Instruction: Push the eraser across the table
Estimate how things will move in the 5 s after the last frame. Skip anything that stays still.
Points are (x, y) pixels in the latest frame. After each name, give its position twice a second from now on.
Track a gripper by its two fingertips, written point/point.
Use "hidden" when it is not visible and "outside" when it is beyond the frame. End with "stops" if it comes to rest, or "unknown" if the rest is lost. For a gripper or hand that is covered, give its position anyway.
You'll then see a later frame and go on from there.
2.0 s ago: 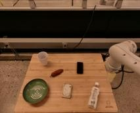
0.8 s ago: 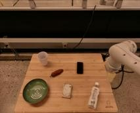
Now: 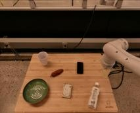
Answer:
robot's right gripper: (104, 78)/(100, 63) (99, 76)/(95, 62) (97, 75)/(93, 62) (95, 75)/(91, 62) (93, 75)/(90, 62) (92, 74)/(89, 63) (89, 70)/(88, 66) (86, 67)/(86, 67) (83, 67)/(82, 67) (81, 68)/(81, 67) (80, 68)/(80, 67)

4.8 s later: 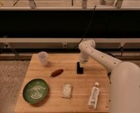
robot's right gripper: (81, 68)/(81, 67) (80, 68)/(80, 68) (79, 69)/(79, 69) (81, 70)/(80, 69) (80, 71)/(80, 70) (80, 72)/(80, 71) (80, 72)/(80, 72) (80, 73)/(79, 73) (80, 75)/(79, 74) (78, 76)/(77, 76) (76, 77)/(76, 77)

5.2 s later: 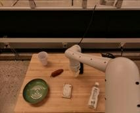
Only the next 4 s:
black rectangular eraser: (80, 68) (80, 68) (80, 68) (80, 68) (80, 68) (80, 68) (78, 68) (74, 68) (70, 69)
robot's right gripper: (76, 77)/(75, 77) (82, 74)/(81, 74) (87, 71)/(87, 70) (87, 69)/(87, 69) (86, 70)/(86, 69) (85, 69)/(85, 69) (82, 68)/(81, 68) (78, 68)/(77, 67) (73, 69)/(72, 69)

